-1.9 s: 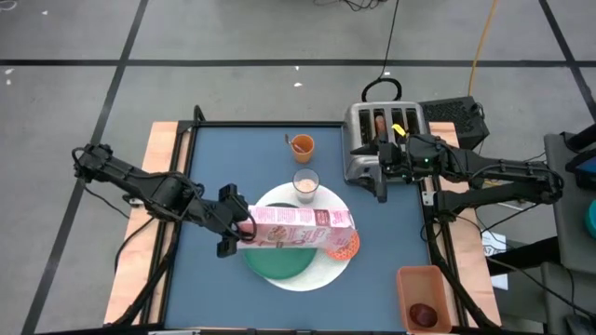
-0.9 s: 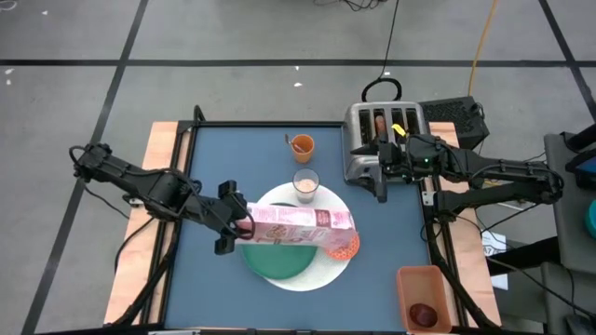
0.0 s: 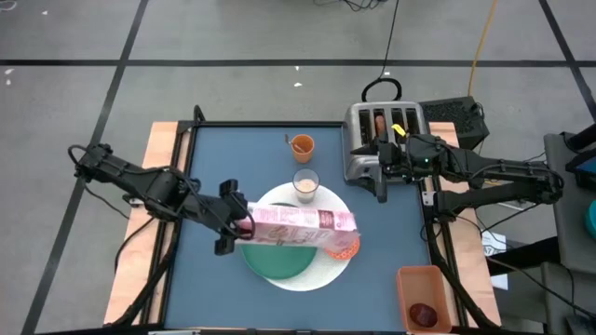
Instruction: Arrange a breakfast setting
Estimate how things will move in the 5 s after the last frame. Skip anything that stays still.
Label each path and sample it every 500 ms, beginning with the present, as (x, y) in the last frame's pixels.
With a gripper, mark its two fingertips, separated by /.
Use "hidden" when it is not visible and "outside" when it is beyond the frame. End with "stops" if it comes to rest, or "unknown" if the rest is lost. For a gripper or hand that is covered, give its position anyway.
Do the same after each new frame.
pink cereal box: (294, 225) (294, 225) (294, 226) (294, 227) (293, 226) (289, 222) (285, 214) (282, 204) (280, 194) (281, 190) (282, 187)
robot's left gripper: (254, 213)/(253, 230) (253, 214)/(253, 230) (256, 212)/(256, 229) (255, 215)/(255, 231) (254, 216)/(254, 233) (248, 215)/(250, 233) (245, 212)/(249, 230) (238, 205)/(245, 223) (236, 201)/(245, 218) stops
robot's right gripper: (348, 180)/(350, 153) (348, 180)/(350, 153) (348, 180)/(350, 153) (348, 180)/(350, 153) (351, 178)/(353, 152) (356, 177)/(358, 150) (366, 166)/(373, 139) (370, 165)/(378, 140) (355, 179)/(360, 155) (346, 191)/(345, 166) (330, 190)/(329, 167)

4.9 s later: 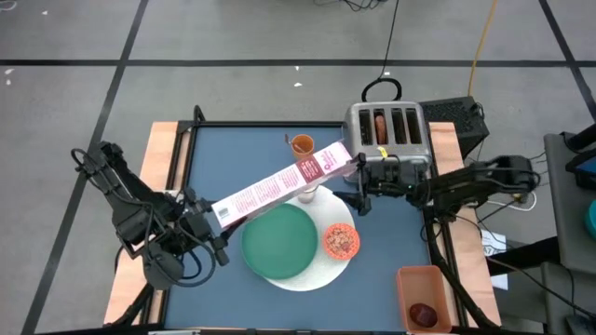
robot's right gripper: (333, 191)/(332, 167) (313, 194)/(308, 170) (306, 195)/(299, 170) (310, 204)/(298, 178) (311, 205)/(299, 179) (310, 203)/(296, 175) (308, 198)/(298, 177) (306, 193)/(301, 182) (306, 189)/(301, 178) (307, 181)/(301, 171) (307, 180)/(302, 171)

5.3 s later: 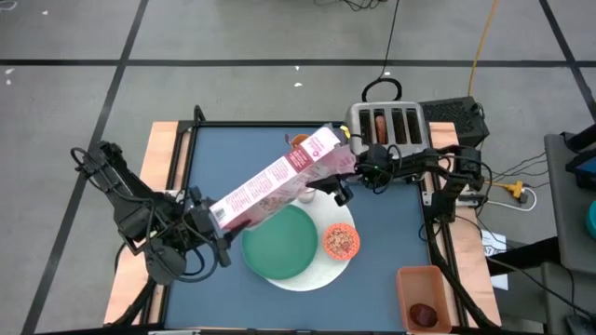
robot's left gripper: (243, 202)/(251, 221) (240, 200)/(251, 228) (224, 185)/(233, 211) (230, 168)/(240, 190) (246, 162)/(254, 183) (255, 164)/(264, 184) (254, 176)/(262, 196) (248, 182)/(259, 199) (250, 187)/(257, 197) stops

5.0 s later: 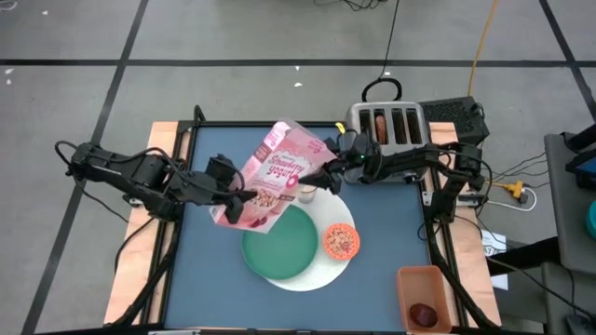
pink cereal box: (273, 178) (271, 174) (251, 147) (230, 134) (218, 133) (220, 136) (233, 152) (248, 146) (251, 126) (243, 123) (252, 126)
robot's left gripper: (252, 183)/(257, 192) (247, 180)/(253, 190) (229, 157)/(236, 167) (215, 149)/(222, 155) (206, 149)/(214, 153) (213, 153)/(221, 156) (226, 163)/(233, 166) (237, 160)/(244, 164) (238, 139)/(244, 144) (232, 137)/(238, 142) (241, 139)/(247, 143)

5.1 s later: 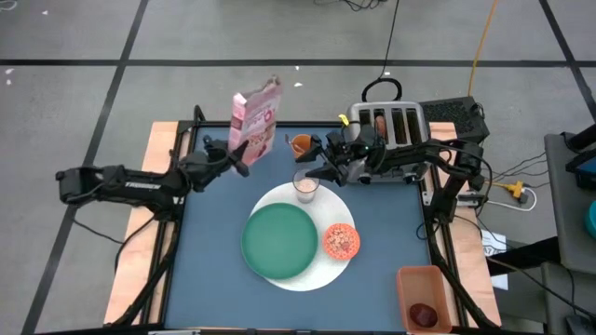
pink cereal box: (253, 127) (258, 128) (258, 128) (260, 132) (255, 137) (255, 136) (255, 135) (252, 135) (247, 136) stops
robot's left gripper: (243, 137)/(248, 142) (247, 140)/(253, 144) (248, 144)/(254, 148) (249, 148)/(255, 153) (246, 155)/(252, 160) (247, 153)/(255, 160) (238, 153)/(249, 160) (230, 160)/(241, 167) (227, 162)/(238, 168) stops
robot's right gripper: (306, 172)/(297, 159) (282, 147)/(280, 132) (281, 118)/(283, 98) (286, 113)/(289, 95) (288, 119)/(290, 101) stops

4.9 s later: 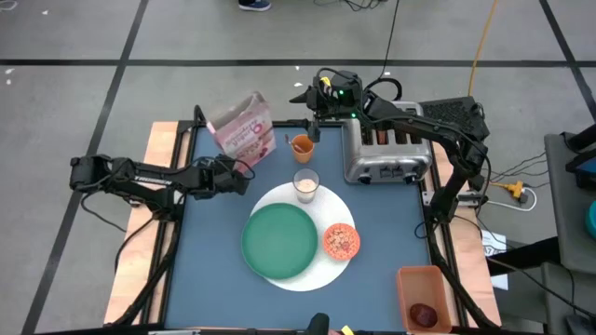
robot's left gripper: (226, 166)/(237, 171) (224, 168)/(235, 173) (220, 170)/(234, 178) (215, 176)/(231, 184) (220, 187)/(234, 196) (235, 196)/(247, 210) stops
robot's right gripper: (288, 119)/(290, 101) (288, 119)/(290, 101) (288, 119)/(290, 101) (288, 119)/(290, 101) (297, 121)/(299, 102) (324, 122)/(326, 102) (351, 116)/(360, 99) (373, 113)/(388, 102) (374, 131)/(389, 122) stops

